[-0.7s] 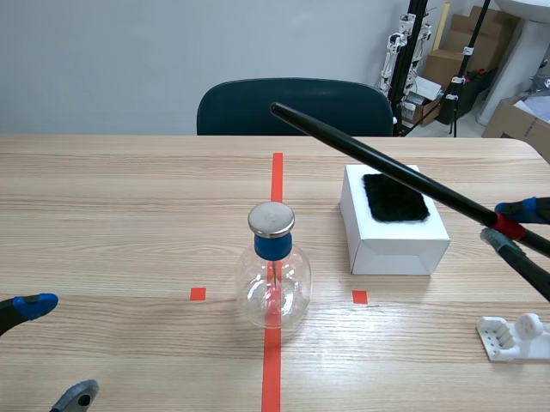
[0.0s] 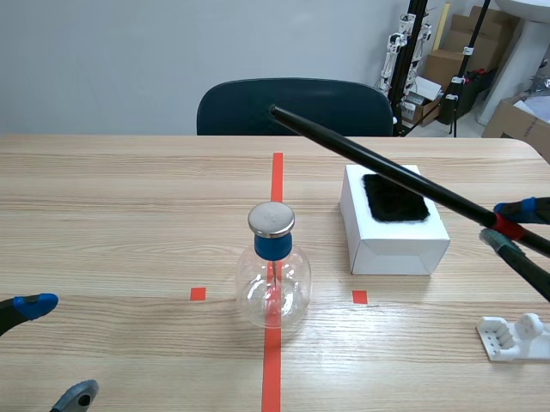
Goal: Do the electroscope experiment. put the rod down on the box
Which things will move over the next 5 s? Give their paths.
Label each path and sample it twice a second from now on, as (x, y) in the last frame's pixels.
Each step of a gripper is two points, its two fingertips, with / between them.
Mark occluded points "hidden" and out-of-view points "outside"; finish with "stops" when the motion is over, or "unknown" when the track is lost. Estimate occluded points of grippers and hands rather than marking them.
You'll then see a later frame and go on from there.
black rod with red band: (473, 210) (447, 245) (468, 233) (501, 209) (532, 194) (546, 209) (527, 234) (505, 255) (492, 269) (496, 274) (504, 276)
robot's right gripper: (489, 235)/(496, 221) (461, 260)/(461, 245) (468, 217)/(469, 205) (507, 184)/(516, 178) (538, 203)/(548, 201) outside (519, 248)/(529, 247) (494, 267)/(503, 266) (488, 277)/(503, 276) (487, 291)/(542, 288) (473, 296)/(546, 290)

